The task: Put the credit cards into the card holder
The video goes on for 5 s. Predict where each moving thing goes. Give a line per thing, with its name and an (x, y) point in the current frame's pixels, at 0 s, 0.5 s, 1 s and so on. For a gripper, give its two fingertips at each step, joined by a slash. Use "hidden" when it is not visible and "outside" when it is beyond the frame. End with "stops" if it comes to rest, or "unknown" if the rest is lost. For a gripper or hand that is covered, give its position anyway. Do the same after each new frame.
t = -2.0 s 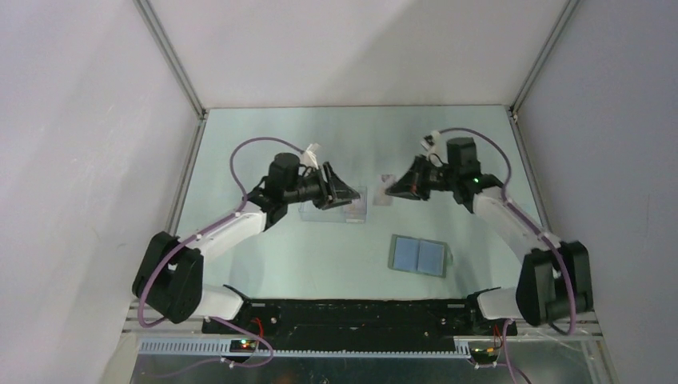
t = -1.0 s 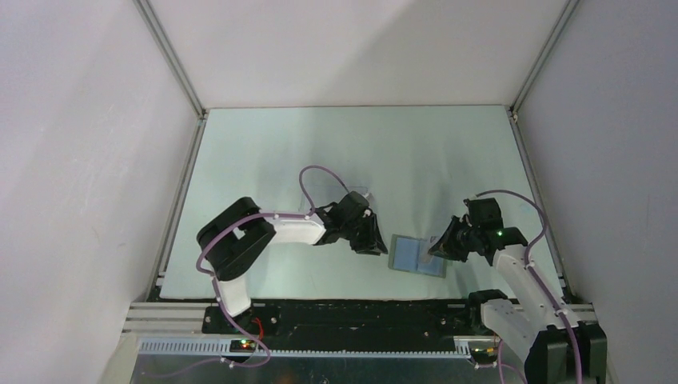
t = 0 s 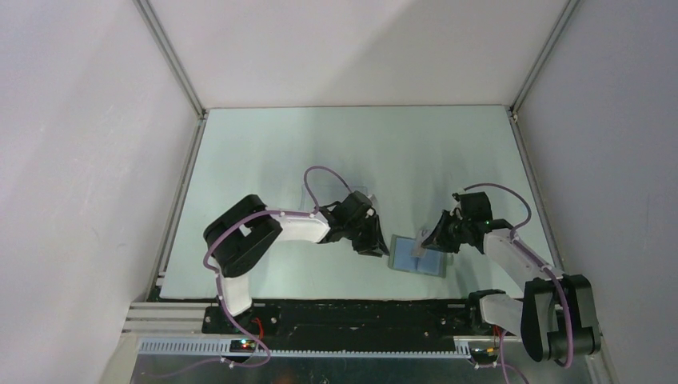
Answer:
green card holder with blue pockets: (418, 256) (418, 256) (418, 256) (418, 256) (416, 256) (411, 257) (410, 257) (406, 257) stops
white credit card: (421, 243) (415, 245) (422, 245) (426, 244) (421, 245) (415, 246) (412, 248) (408, 252) (404, 255) stops
robot's right gripper: (423, 245)/(423, 245) (415, 248)/(415, 248) (425, 247)/(425, 247) (428, 246)/(428, 246) (421, 249)/(421, 249) (417, 249)/(417, 249) (413, 250)/(413, 250) (409, 259)/(409, 259) (405, 259)/(405, 259) (400, 259)/(405, 262) (396, 260)/(408, 265)

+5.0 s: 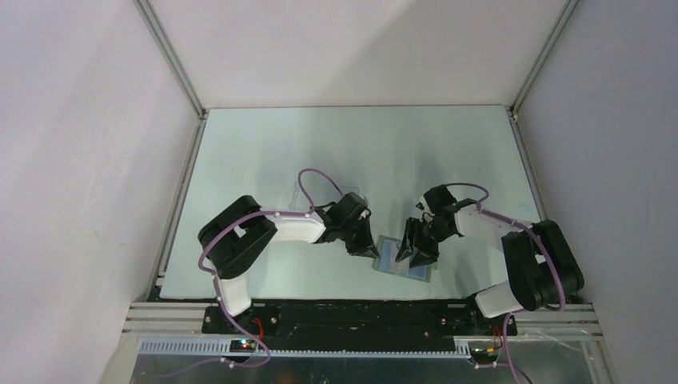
white credit card: (402, 259) (389, 254) stops
robot's left gripper: (378, 254)/(378, 254) (374, 254)/(374, 254) (368, 244)/(380, 240) (374, 248)/(384, 244) (375, 250)/(382, 248) (382, 246)/(385, 245) (371, 249)/(377, 248) (376, 250)/(377, 250) (377, 245)/(380, 245) (378, 250)/(382, 249) (380, 252)/(380, 252)
robot's right gripper: (397, 260)/(409, 266) (384, 258)/(395, 261) (387, 252)/(397, 254) (395, 256)/(395, 256) (395, 259)/(395, 259) stops

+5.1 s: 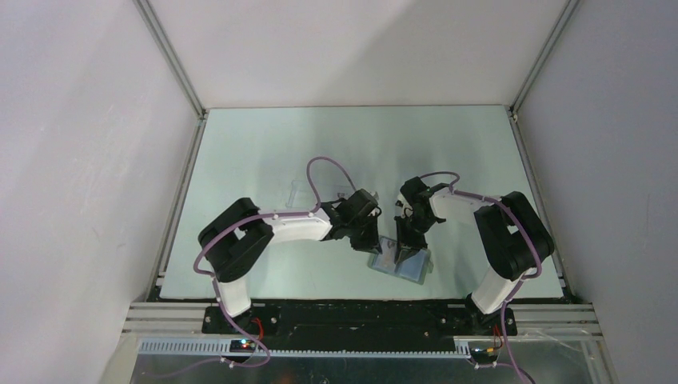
white credit card: (388, 254) (392, 253) (396, 253) (396, 253) (395, 253) (395, 254) (395, 254) (397, 254) stops
robot's left gripper: (381, 251)/(381, 251) (393, 246)/(393, 246) (396, 252)/(401, 252) (379, 245)/(390, 244) (383, 244)/(392, 243) (381, 242)/(393, 241) (385, 247)/(394, 248) (389, 249)/(392, 250) (399, 254)/(399, 254) (420, 265)/(430, 267) (417, 274)/(430, 276)
robot's right gripper: (396, 262)/(396, 262) (397, 263)/(397, 263) (407, 240)/(407, 240) (407, 248)/(407, 248) (405, 259)/(405, 259) (405, 261)/(405, 261) (405, 261)/(405, 261) (404, 262)/(404, 262) (417, 224)/(417, 224) (432, 221)/(432, 221) (433, 222)/(433, 222)

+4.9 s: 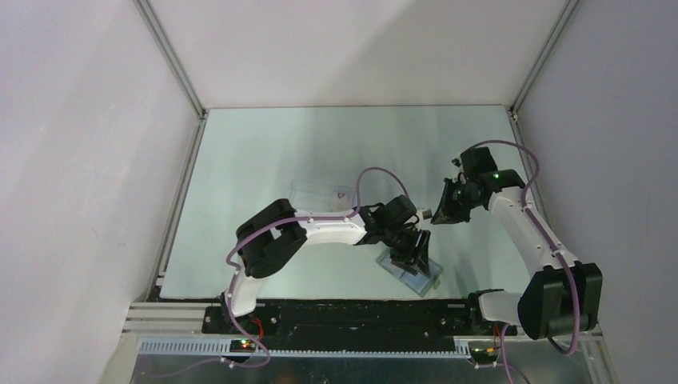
white credit card: (400, 259) (400, 258) (399, 258) (403, 254) (407, 248) (411, 250) (416, 251) stops
robot's left gripper: (418, 274)/(430, 275) (393, 237)/(407, 235) (372, 241)/(386, 239) (385, 279)/(385, 279) (390, 245)/(392, 245) (376, 236)/(384, 235) (337, 204)/(348, 200) (325, 189)/(332, 185) (325, 202)/(332, 199) stops
robot's right gripper: (433, 221)/(433, 221) (429, 231)/(429, 231) (431, 250)/(431, 250) (431, 255)/(431, 255) (422, 267)/(422, 267) (416, 257)/(416, 257) (394, 212)/(394, 212) (353, 191)/(356, 193) (353, 195)/(356, 196) (345, 183)/(345, 183) (348, 201)/(348, 201)

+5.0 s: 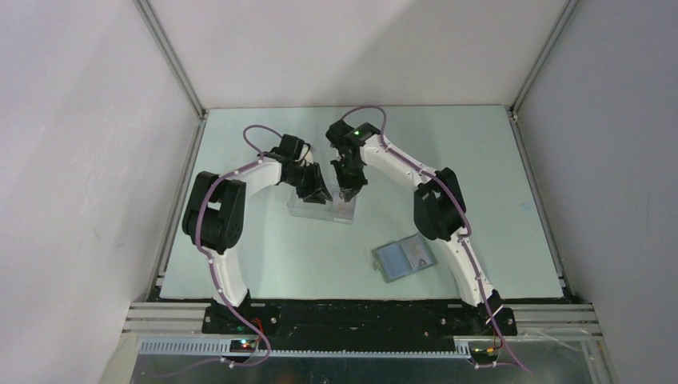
white credit card: (343, 205) (343, 205) (343, 205) (343, 205) (343, 203) (347, 201) (353, 198) (349, 187) (346, 175) (352, 179) (353, 179)
robot's left gripper: (326, 202)/(331, 199) (329, 202)/(334, 200) (331, 204)/(333, 203) (334, 205)/(334, 205) (336, 203)/(336, 203) (343, 203)/(343, 203) (351, 199)/(354, 198) (349, 199)/(349, 199) (342, 168)/(342, 168) (352, 172)/(352, 172) (352, 174)/(352, 174)
robot's right gripper: (347, 200)/(347, 200) (351, 207)/(351, 207) (345, 209)/(345, 209) (346, 209)/(346, 209) (348, 208)/(348, 208) (350, 203)/(350, 203) (357, 184)/(357, 184) (373, 184)/(373, 184) (378, 175)/(391, 181) (362, 175)/(366, 180) (357, 177)/(357, 177)

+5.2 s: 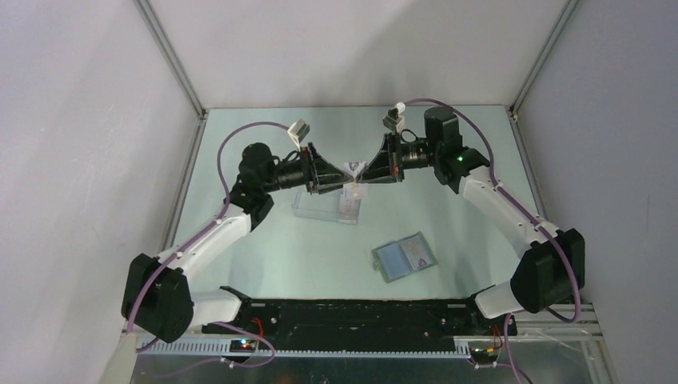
white credit card: (354, 179) (384, 212) (413, 244) (410, 245) (408, 244) (405, 247) (401, 250) (400, 254) stops
robot's left gripper: (352, 181)/(353, 178) (364, 235)/(372, 229) (367, 261)/(373, 259) (368, 264)/(370, 263) (370, 264)/(370, 264) (368, 264)/(370, 264) (368, 264)/(369, 264) (371, 263)/(372, 263) (367, 257)/(373, 254) stops
robot's right gripper: (358, 179)/(358, 179) (406, 226)/(406, 226) (415, 244)/(415, 244) (410, 245)/(410, 245) (408, 244)/(408, 244) (407, 244)/(407, 244) (403, 251)/(403, 251) (404, 256)/(404, 256) (403, 258)/(403, 258) (399, 260)/(402, 261) (396, 259)/(396, 259)

